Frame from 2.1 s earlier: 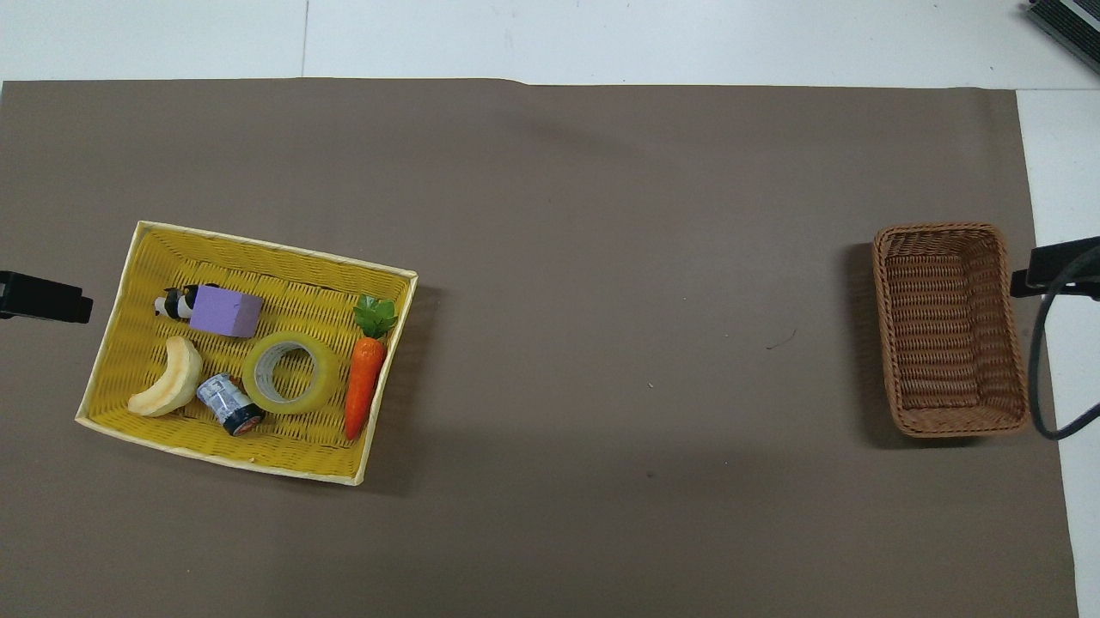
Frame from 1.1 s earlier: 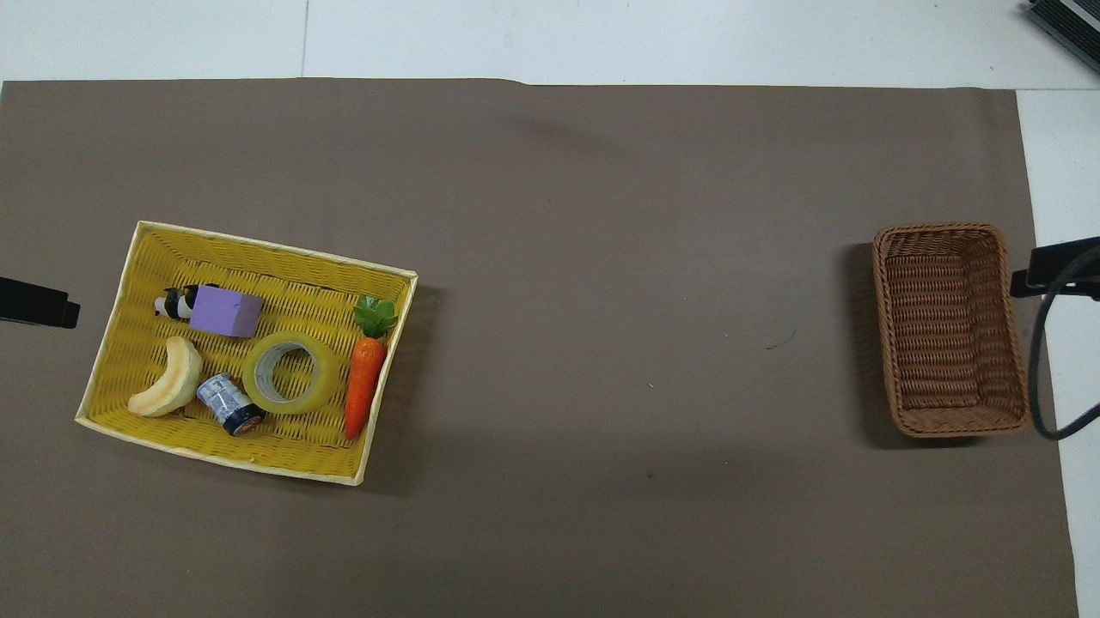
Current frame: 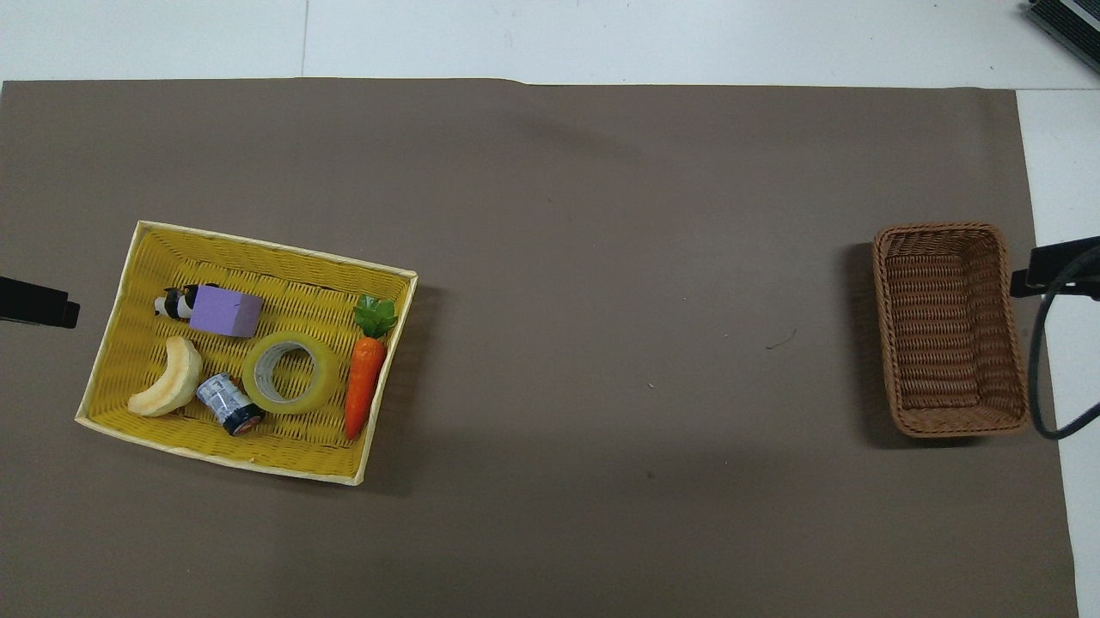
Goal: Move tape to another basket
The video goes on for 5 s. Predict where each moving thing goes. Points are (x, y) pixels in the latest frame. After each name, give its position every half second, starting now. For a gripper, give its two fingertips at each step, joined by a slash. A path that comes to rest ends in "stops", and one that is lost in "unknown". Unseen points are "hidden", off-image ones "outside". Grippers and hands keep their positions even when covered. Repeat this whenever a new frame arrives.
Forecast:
robot's left gripper: (65, 314)/outside (64, 314)/outside (67, 316)/outside (106, 329)/(10, 317) (201, 336)/(114, 328) (243, 338)/(165, 334) (280, 354)/(209, 348) (295, 371)/(230, 366) (298, 387)/(242, 383) (285, 388)/(255, 385) (276, 389)/(261, 387)

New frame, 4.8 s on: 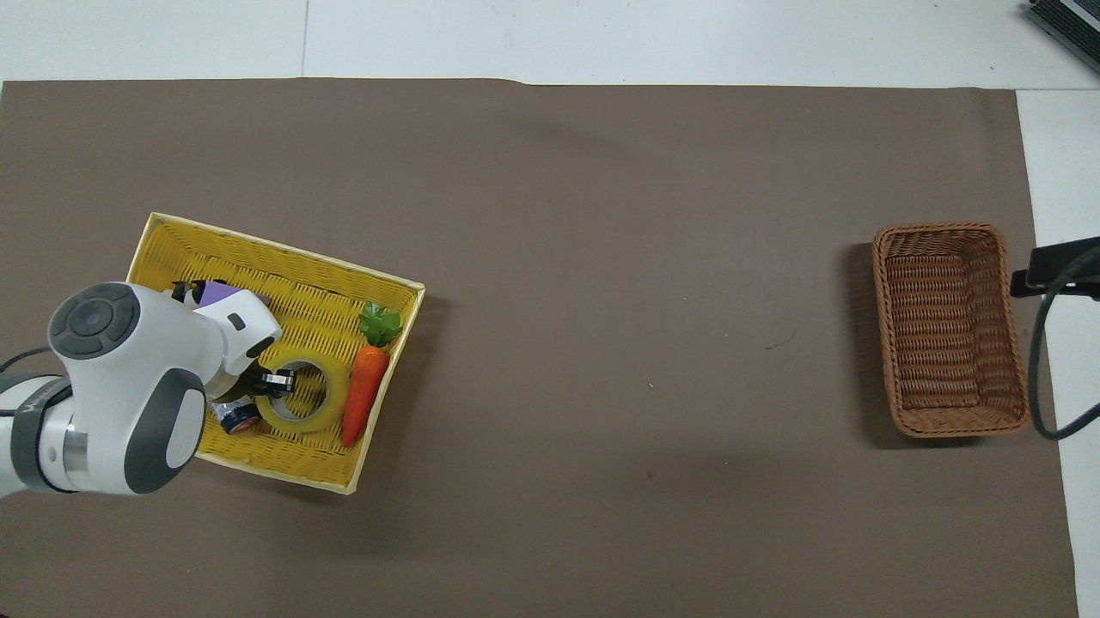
yellow tape roll: (301, 391) (294, 381) (249, 347) (239, 315) (331, 297) (422, 298) (455, 304) (503, 301) (543, 299) (558, 290) (593, 271)
robot's left gripper: (278, 387)/(263, 386) (268, 379)/(252, 378) (221, 348)/(203, 349) (182, 318)/(161, 322) (322, 302)/(302, 309) (396, 312)/(378, 321) (422, 321)/(404, 330) (480, 317)/(463, 325) (516, 313)/(500, 322) (529, 304)/(512, 314) (553, 290)/(533, 302)
robot's right gripper: outside/(1023, 285) outside/(1023, 285) outside/(1023, 285) outside/(1023, 285) outside/(1021, 303) (1006, 307)/(909, 303) (821, 275)/(741, 277) (644, 282)/(572, 279) (601, 275)/(530, 285) (602, 264)/(554, 274) (602, 264)/(596, 264)

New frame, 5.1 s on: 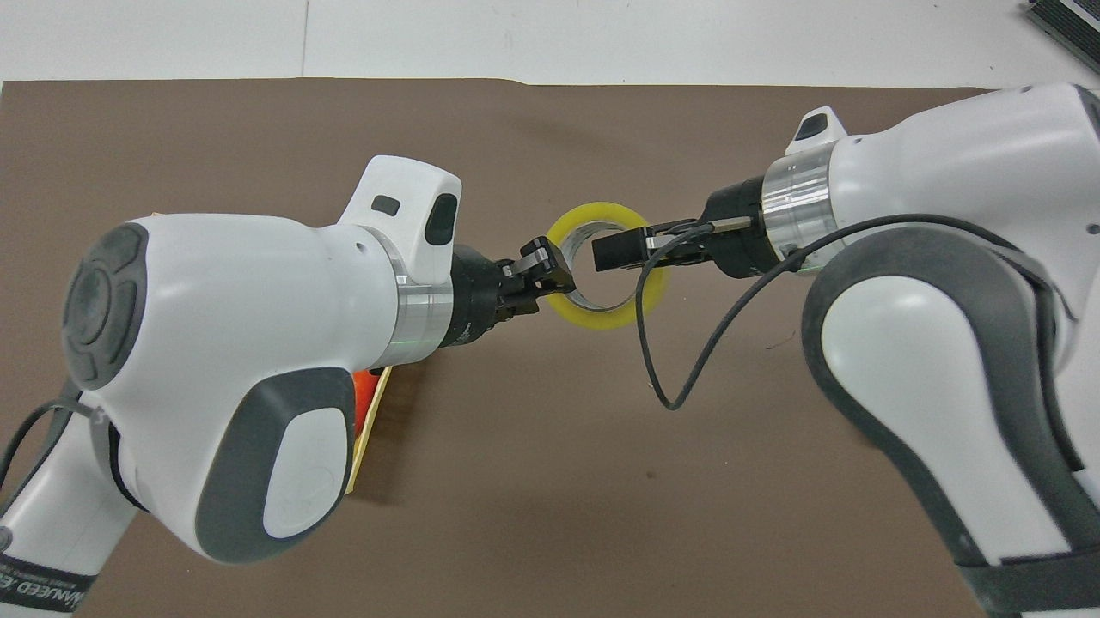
yellow tape roll: (602, 266) (840, 273) (950, 299) (950, 322) (951, 325) (954, 327) (956, 328) stops
robot's left gripper: (563, 278)/(534, 297) (483, 221)/(425, 284) (381, 227)/(315, 277) (238, 244)/(155, 267) (78, 269)/outside (71, 273)/outside stops
robot's right gripper: (620, 258)/(619, 258) (833, 255)/(833, 255) (952, 295)/(952, 295) (943, 326)/(943, 326) (958, 324)/(958, 324) (966, 325)/(947, 324) (1020, 291)/(976, 289) (1078, 216)/(1011, 213) (1027, 234)/(943, 219) (1070, 300)/(974, 266) (1074, 347)/(976, 315)

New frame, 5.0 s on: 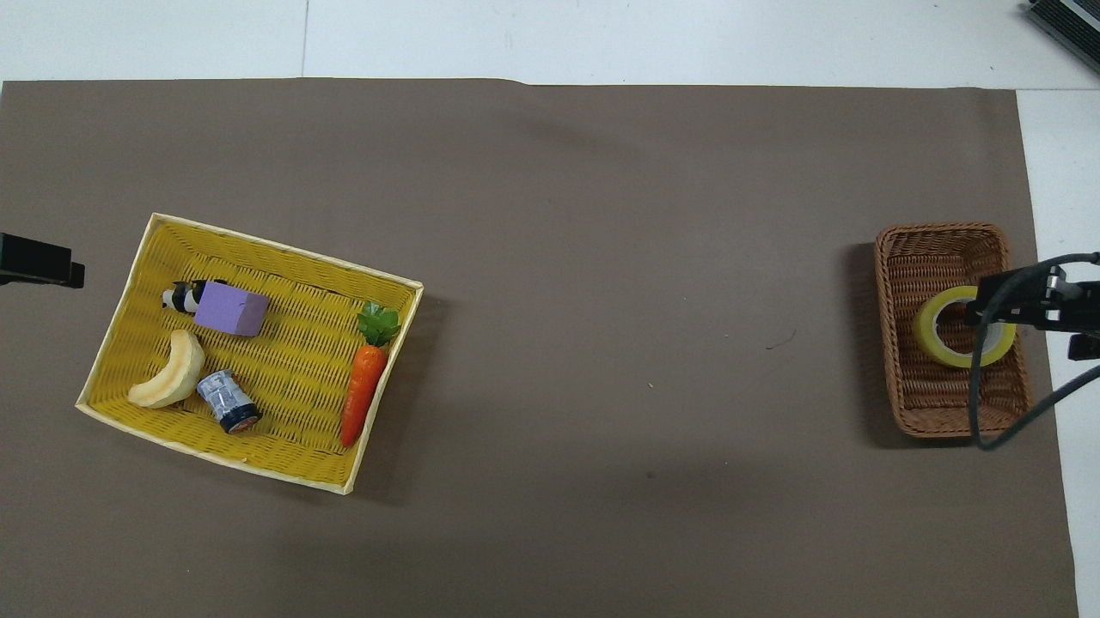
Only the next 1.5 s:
robot's right gripper: (1074, 347)/(975, 315) (1075, 343)/(976, 329) stops

